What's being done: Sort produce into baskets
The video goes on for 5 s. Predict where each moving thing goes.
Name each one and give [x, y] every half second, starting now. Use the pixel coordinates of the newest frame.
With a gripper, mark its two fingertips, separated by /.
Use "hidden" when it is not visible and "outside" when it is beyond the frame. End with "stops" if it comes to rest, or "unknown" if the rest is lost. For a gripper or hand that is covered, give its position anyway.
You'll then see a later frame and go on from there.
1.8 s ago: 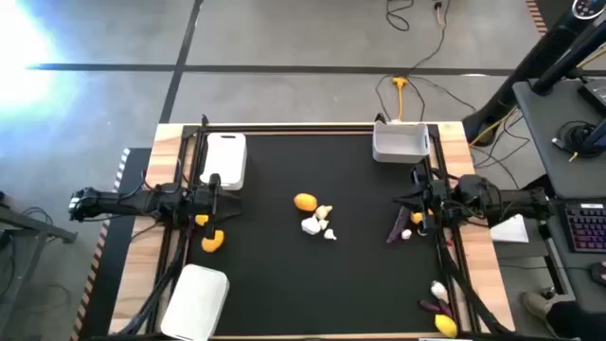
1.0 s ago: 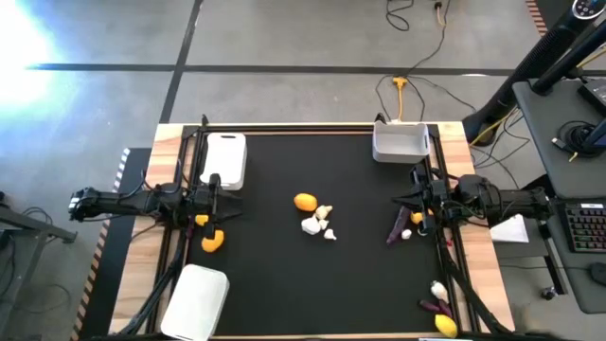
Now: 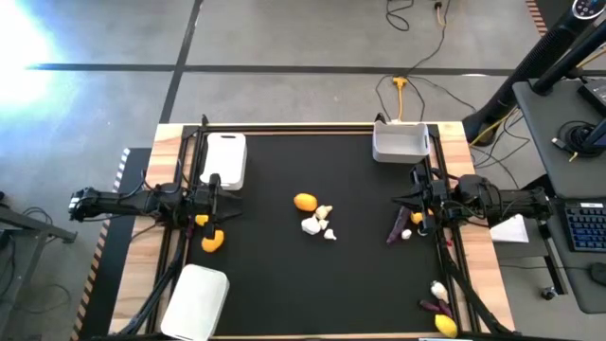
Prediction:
long purple eggplant: [399, 224] [399, 224] [399, 224] [399, 224] [399, 224] hidden hidden hidden hidden hidden [404, 138]
right gripper: [392, 199]/[392, 201] [393, 196]/[393, 199] [393, 193]/[393, 197] [395, 191]/[393, 201] [391, 200]/[394, 229] [382, 216]/[405, 241] [385, 219]/[412, 234] [392, 221]/[406, 228] [393, 213]/[404, 219] [398, 180]/[403, 188] [404, 141]/[402, 151]

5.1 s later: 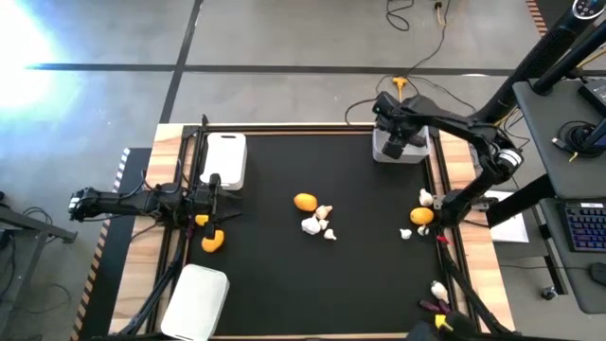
right gripper: [405, 134]/[401, 144] [402, 132]/[398, 146] [399, 132]/[393, 150] [396, 132]/[388, 155] [391, 166]/[389, 191] [387, 230]/[399, 251] [397, 284]/[418, 296] [420, 306]/[436, 317] [427, 301]/[434, 315] [428, 302]/[432, 313] [420, 274]/[423, 283]

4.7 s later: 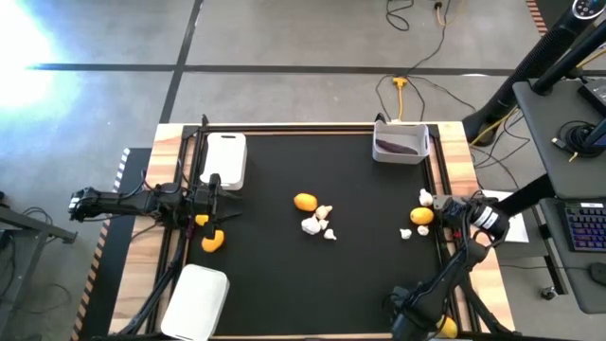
right gripper: [428, 302]/[432, 312] [415, 254]/[418, 264] [403, 207]/[404, 216] [390, 159]/[390, 169] [390, 147]/[386, 155] [391, 136]/[382, 144] [393, 134]/[380, 147] [389, 154]/[383, 169] [396, 245]/[403, 258] [422, 298]/[437, 300] [433, 311]/[449, 306]

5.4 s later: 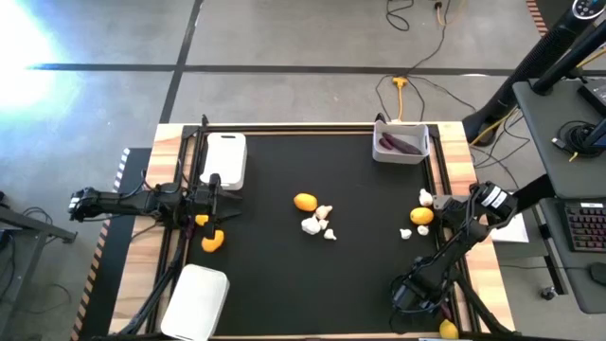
small purple eggplant: [445, 308] [445, 308] hidden hidden hidden hidden hidden hidden hidden hidden [397, 146]
right gripper: [436, 312]/[452, 305] [436, 312]/[451, 305] [433, 312]/[448, 306] [430, 312]/[445, 308] [438, 311]/[451, 307] [432, 305]/[441, 302] [401, 259]/[410, 260] [390, 157]/[397, 162] [394, 140]/[399, 149] [394, 141]/[398, 157] [389, 166]/[391, 183]

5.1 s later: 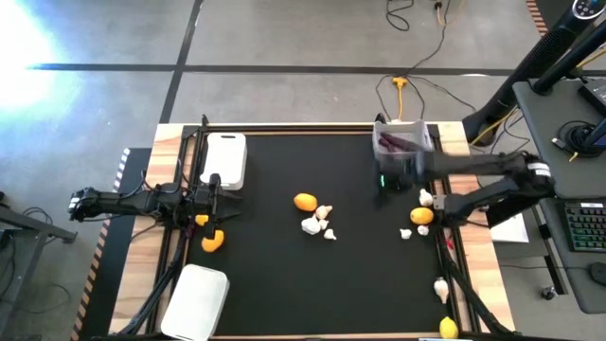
yellow lemon: [449, 329] [449, 329] [449, 329] [449, 329] [448, 326] [442, 308] hidden hidden hidden hidden hidden
right gripper: [388, 170]/[390, 187] [399, 261]/[411, 272] [417, 314]/[439, 316] [434, 328]/[457, 323] [438, 327]/[456, 322] [432, 311]/[449, 306] [430, 307]/[447, 308] [433, 308]/[450, 310] [431, 306]/[448, 308] [410, 299]/[427, 303] [385, 281]/[399, 288]

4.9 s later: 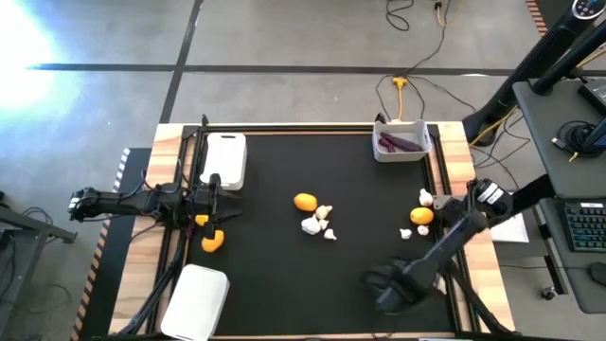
orange-yellow lemon: [421, 216] [421, 216] [421, 216] [421, 216] [421, 216] [421, 216] [421, 216] [421, 216] [421, 216] hidden [324, 248]
right gripper: [391, 292]/[407, 298] [342, 210]/[347, 223] [313, 172]/[312, 188] [304, 167]/[303, 187] [337, 167]/[333, 189] [377, 179]/[373, 201] [408, 197]/[404, 220] [421, 206]/[418, 226] [394, 209]/[394, 226] [340, 224]/[344, 240] [320, 241]/[326, 257]

